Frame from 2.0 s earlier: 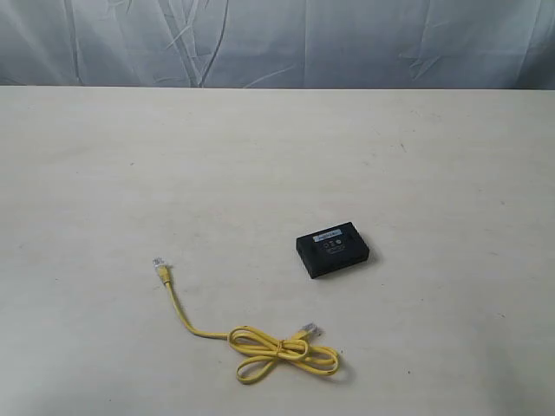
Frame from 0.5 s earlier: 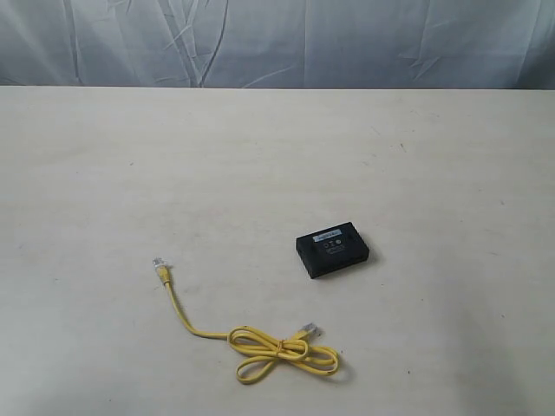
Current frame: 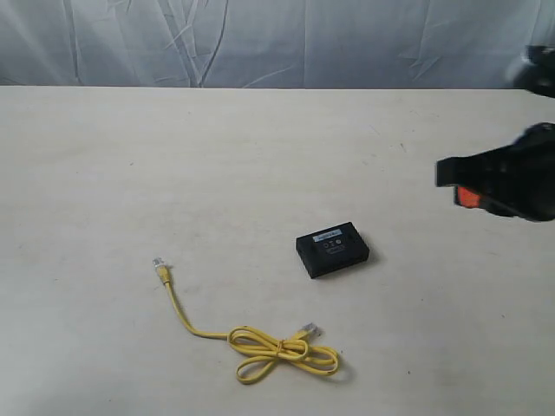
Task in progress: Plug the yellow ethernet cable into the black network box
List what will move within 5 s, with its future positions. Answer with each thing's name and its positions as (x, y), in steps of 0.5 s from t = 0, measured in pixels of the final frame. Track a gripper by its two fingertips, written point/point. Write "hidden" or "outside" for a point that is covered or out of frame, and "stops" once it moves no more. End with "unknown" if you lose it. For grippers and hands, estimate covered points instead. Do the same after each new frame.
yellow ethernet cable: (259, 337) (259, 337) (271, 329) (283, 321) (318, 314) (441, 310) (501, 325) (504, 335) (502, 339) (499, 342) (484, 332)
robot's left gripper: outside outside outside outside outside outside outside outside (6, 132)/(7, 132) (286, 186)/(286, 186) (317, 226)/(317, 226)
robot's right gripper: (454, 199)/(454, 199) (217, 267)/(217, 267) (148, 299)/(173, 285) (161, 301)/(175, 293) (186, 267)/(189, 266) (342, 231)/(344, 230) (402, 290)/(404, 289) (392, 288)/(394, 287) (379, 278)/(381, 277) (388, 310)/(390, 309) (371, 302)/(373, 300)

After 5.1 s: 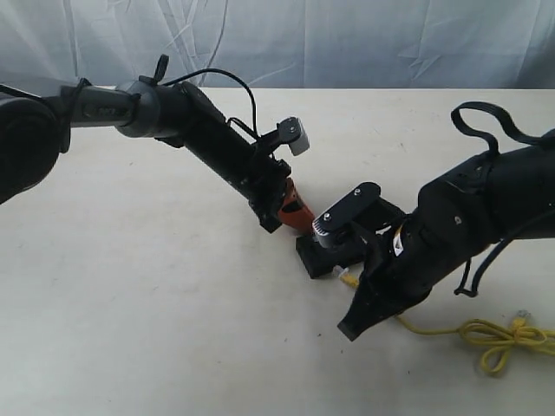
yellow ethernet cable: (480, 330) (471, 323) (473, 323) (474, 323) stops
robot's left gripper: (316, 231)/(316, 231) (318, 233)/(318, 233) (317, 237)/(317, 237) (315, 243)/(315, 243) (312, 245)/(312, 245) (255, 175)/(255, 176) (125, 49)/(125, 49) outside outside stops
robot's right gripper: (370, 302)/(371, 301) (361, 300)/(363, 298) (366, 297)/(368, 295) (368, 296)/(370, 295) (366, 293)/(370, 290) (355, 270)/(377, 258) (469, 178)/(470, 178) outside outside outside outside

